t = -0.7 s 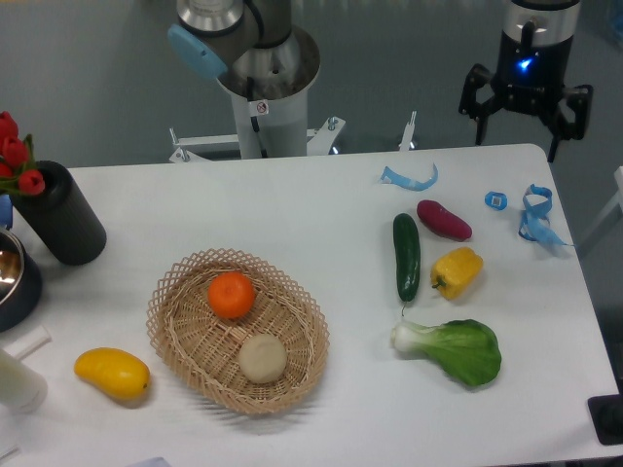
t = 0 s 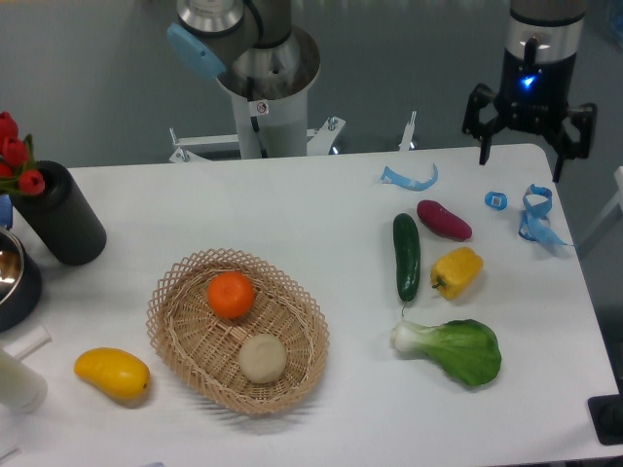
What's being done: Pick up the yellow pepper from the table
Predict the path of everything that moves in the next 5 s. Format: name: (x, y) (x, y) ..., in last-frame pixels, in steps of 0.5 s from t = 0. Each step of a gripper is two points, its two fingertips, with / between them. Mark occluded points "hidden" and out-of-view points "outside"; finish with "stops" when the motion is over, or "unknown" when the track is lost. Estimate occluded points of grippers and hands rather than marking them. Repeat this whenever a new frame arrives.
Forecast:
gripper: (555, 181)/(488, 166) (541, 205)/(472, 195) (525, 233)/(459, 223) (523, 258)/(464, 242) (506, 264)/(463, 233) (498, 271)/(458, 239) (486, 275)/(448, 242) (478, 278)/(441, 244) (474, 279)/(441, 250) (467, 272)/(456, 262) (481, 286)/(465, 278)

